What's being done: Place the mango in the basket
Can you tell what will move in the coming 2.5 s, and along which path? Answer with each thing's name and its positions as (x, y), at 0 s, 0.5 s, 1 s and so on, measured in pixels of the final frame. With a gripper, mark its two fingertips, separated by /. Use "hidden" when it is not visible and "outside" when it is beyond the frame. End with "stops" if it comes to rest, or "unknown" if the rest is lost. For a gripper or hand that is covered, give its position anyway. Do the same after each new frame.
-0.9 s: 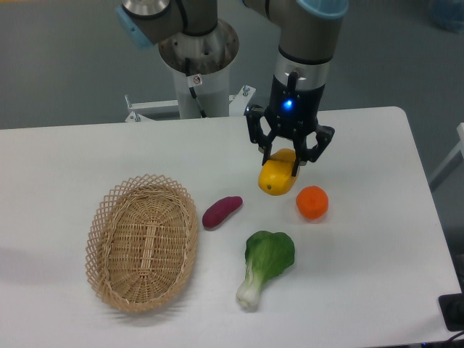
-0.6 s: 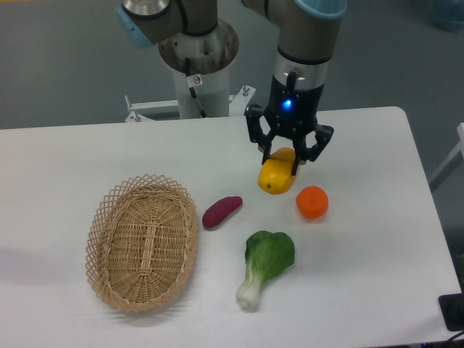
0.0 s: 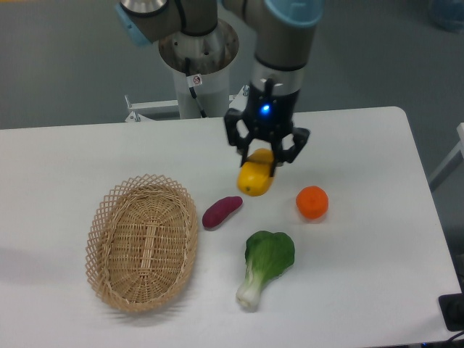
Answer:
yellow mango: (257, 173) (207, 204) (162, 241) (156, 249) (155, 253) (155, 254)
gripper: (276, 170)/(250, 162) (220, 202)/(193, 196) (177, 240)/(151, 235) (153, 248)/(129, 241) (153, 251)/(120, 241) (162, 250)/(123, 239)

